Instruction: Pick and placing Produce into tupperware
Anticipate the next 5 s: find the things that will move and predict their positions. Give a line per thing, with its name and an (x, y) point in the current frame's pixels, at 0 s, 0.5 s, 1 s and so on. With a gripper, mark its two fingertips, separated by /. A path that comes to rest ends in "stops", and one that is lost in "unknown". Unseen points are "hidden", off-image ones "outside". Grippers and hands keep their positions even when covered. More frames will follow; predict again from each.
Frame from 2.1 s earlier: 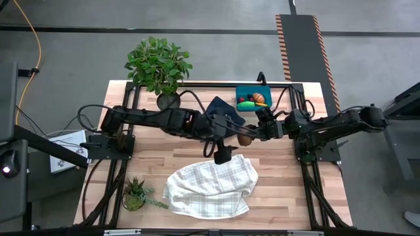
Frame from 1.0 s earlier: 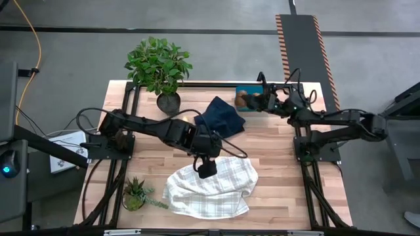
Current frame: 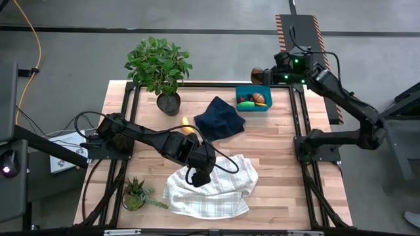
brown toy potato: (257, 76) (253, 81) (252, 85) (255, 87) (255, 90) (255, 94) (257, 97) stops
robot's left gripper: (201, 154)/(206, 170) (194, 135)/(200, 152) (174, 105)/(180, 119) (147, 96)/(154, 106) (158, 119)/(164, 128) (161, 128)/(167, 135) (161, 128)/(167, 135) (161, 127)/(167, 135) (160, 128)/(167, 135) (161, 131)/(167, 138) (172, 146)/(174, 157)
robot's right gripper: (251, 75)/(256, 73) (248, 81)/(254, 79) (246, 85)/(252, 84) (250, 88)/(257, 86) (252, 90)/(260, 88) (251, 96)/(259, 94) (252, 97)/(260, 95) (250, 96)/(258, 93) (228, 88)/(233, 85) (225, 117)/(226, 110) (228, 125)/(229, 117)

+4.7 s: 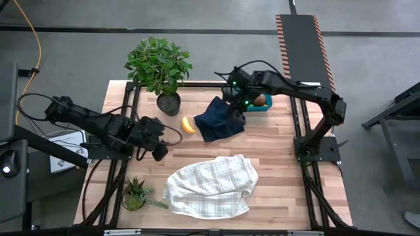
robot's left gripper: (164, 135)/(169, 143) (173, 147)/(172, 158) (175, 134)/(173, 144) (185, 125)/(181, 134) (188, 127)/(183, 135) (188, 121)/(183, 129) (194, 123)/(188, 131) (194, 123)/(188, 130) (193, 125)/(188, 132) (190, 122)/(185, 129) (188, 121)/(183, 128)
robot's right gripper: (226, 123)/(226, 115) (234, 127)/(235, 118) (237, 120)/(240, 111) (247, 102)/(251, 93) (249, 96)/(253, 87) (249, 96)/(253, 87) (249, 95)/(253, 87) (248, 92)/(253, 84) stops

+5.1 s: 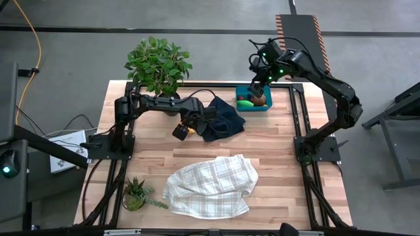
yellow toy banana: (187, 126) (187, 126) (187, 126) (187, 126) (187, 126) (187, 126) (187, 126) (188, 125) (194, 124) hidden (209, 120)
robot's left gripper: (188, 121)/(183, 128) (190, 120)/(183, 131) (189, 121)/(183, 129) (189, 121)/(183, 130) (188, 122)/(182, 130) (184, 122)/(179, 129) (184, 124)/(180, 129) (182, 126)/(180, 130) (195, 123)/(193, 128) (202, 127)/(201, 133) (203, 122)/(204, 127)
robot's right gripper: (247, 90)/(252, 82) (247, 89)/(252, 81) (246, 88)/(251, 80) (245, 88)/(251, 80) (245, 88)/(251, 80) (244, 85)/(249, 77) (244, 85)/(249, 77) (243, 84)/(248, 76) (242, 83)/(247, 75) (246, 77)/(252, 68) (253, 72)/(258, 64)

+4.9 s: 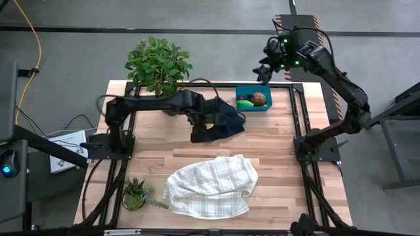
yellow toy banana: (209, 121) (209, 115) (201, 113) (192, 125) (181, 133) (177, 136) (191, 135) (207, 132) (216, 130) (220, 125) (223, 125)
robot's left gripper: (202, 123)/(202, 129) (204, 116)/(205, 123) (197, 114)/(200, 121) (191, 127)/(195, 132) (184, 139)/(188, 144) (177, 137)/(181, 142) (191, 139)/(194, 146) (209, 135)/(211, 142) (216, 132)/(217, 138) (223, 128)/(224, 133) (224, 130)/(226, 135)
robot's right gripper: (253, 71)/(259, 63) (252, 82)/(256, 75) (249, 106)/(245, 99) (237, 118)/(233, 113) (234, 120)/(230, 115) (232, 121)/(229, 117) (231, 122)/(228, 118) (231, 122)/(228, 117) (232, 123)/(228, 118) stops

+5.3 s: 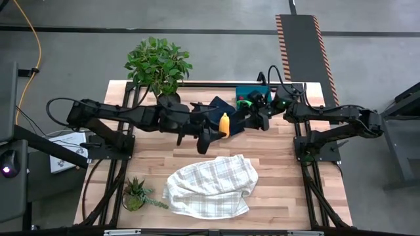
yellow toy banana: (224, 125) (229, 123) (231, 122) (233, 120) (235, 119) (236, 120) (238, 123) (238, 125) (241, 136) (245, 144) (249, 142)
robot's left gripper: (224, 128)/(226, 133) (229, 126)/(230, 130) (230, 122)/(231, 127) (233, 123)/(235, 127) (235, 121)/(237, 126) (236, 122)/(238, 126) (238, 126)/(239, 130) (238, 125)/(239, 130) (236, 122)/(240, 131) (235, 126)/(238, 136) (234, 135)/(235, 143)
robot's right gripper: (236, 125)/(228, 118) (235, 122)/(228, 114) (235, 121)/(228, 113) (235, 121)/(228, 114) (235, 121)/(228, 114) (234, 121)/(229, 114) (233, 120)/(229, 115) (233, 119)/(230, 116) (232, 119)/(230, 116) (232, 118)/(230, 117) (232, 111)/(231, 110)

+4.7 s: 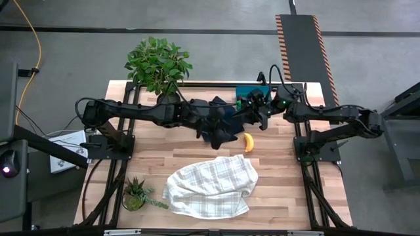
yellow toy banana: (249, 142) (249, 142) (249, 142) (249, 142) (249, 142) (249, 143) (250, 143) (251, 144) (246, 139) (244, 128) (246, 109)
robot's left gripper: (234, 129)/(237, 138) (230, 140)/(231, 148) (202, 141)/(202, 146) (180, 134)/(179, 139) (170, 133)/(169, 137) stops
robot's right gripper: (232, 118)/(230, 117) (237, 117)/(237, 116) (241, 124)/(246, 121) (240, 140)/(250, 137) (241, 139)/(252, 137) (245, 141)/(255, 139) (246, 144)/(256, 143) (248, 144)/(255, 144) (247, 144)/(252, 144) (236, 129)/(240, 129) (240, 109)/(245, 108)

